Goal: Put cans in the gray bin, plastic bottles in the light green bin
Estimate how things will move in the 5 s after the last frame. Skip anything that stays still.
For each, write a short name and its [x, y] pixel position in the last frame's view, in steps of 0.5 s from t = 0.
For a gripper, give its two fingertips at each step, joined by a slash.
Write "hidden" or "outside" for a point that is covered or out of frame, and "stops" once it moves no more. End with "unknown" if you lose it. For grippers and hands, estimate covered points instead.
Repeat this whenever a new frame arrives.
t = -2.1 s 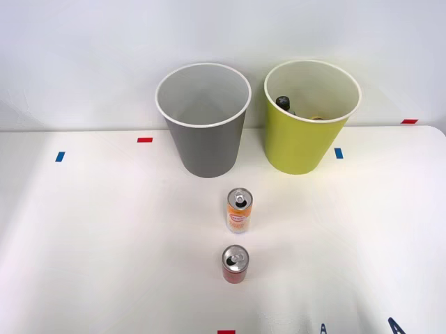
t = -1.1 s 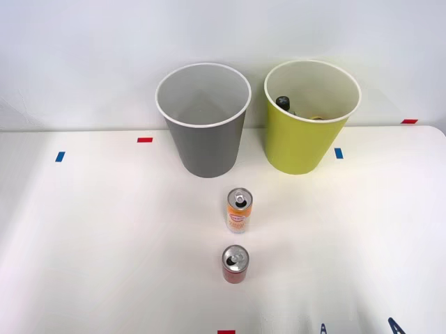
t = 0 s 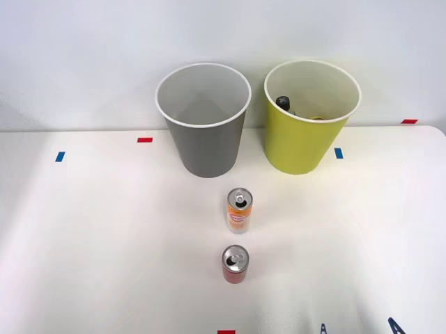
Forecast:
robot's right gripper: [326, 328]/[389, 323] [326, 328]/[389, 323] [326, 328]/[389, 323] [326, 328]/[389, 323] [309, 333]/[369, 323] outside/[343, 308] [267, 332]/[310, 290] [262, 328]/[305, 287] [248, 305]/[288, 267] [231, 283]/[267, 246] [218, 279]/[253, 242]

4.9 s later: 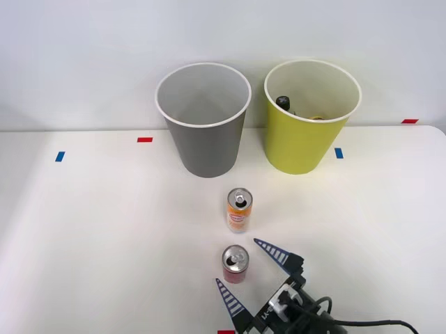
red soda can: [235, 264] [235, 264] [235, 264] [236, 263] [238, 261] [240, 258] [231, 238] [226, 182] [220, 113] [206, 42] [187, 26]
robot's right gripper: [219, 279]/[254, 243] [213, 274]/[248, 239] [211, 273]/[246, 238] [211, 267]/[240, 239] [226, 255]/[229, 252] [231, 248]/[232, 248] [219, 224]/[220, 223] [214, 165]/[214, 165] [207, 101]/[209, 100] [193, 25]/[194, 24] [178, 11]/[179, 10]

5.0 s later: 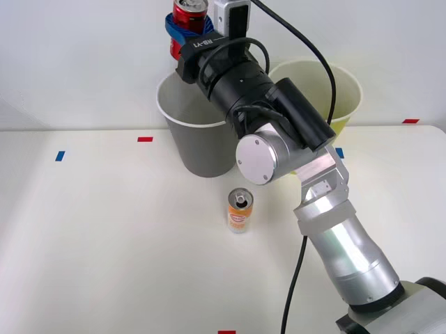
robot's right gripper: [178, 11]/[179, 10] [186, 30]/[187, 30] [173, 39]/[209, 26] [182, 49]/[233, 29] [235, 99]/[292, 74] [297, 145]/[359, 129] [320, 190]/[384, 179] [331, 217]/[391, 209] [333, 235]/[392, 227] [336, 259]/[393, 254] [331, 273]/[390, 266]

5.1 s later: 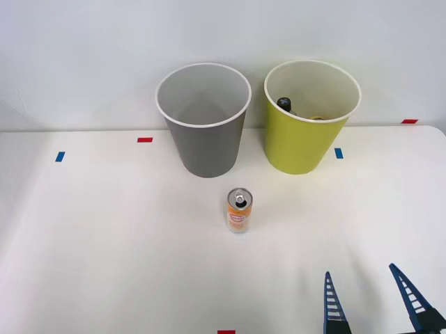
robot's right gripper: [331, 275]/[390, 268] [321, 303]/[381, 292] [305, 318]/[362, 303] [312, 321]/[369, 307] stops

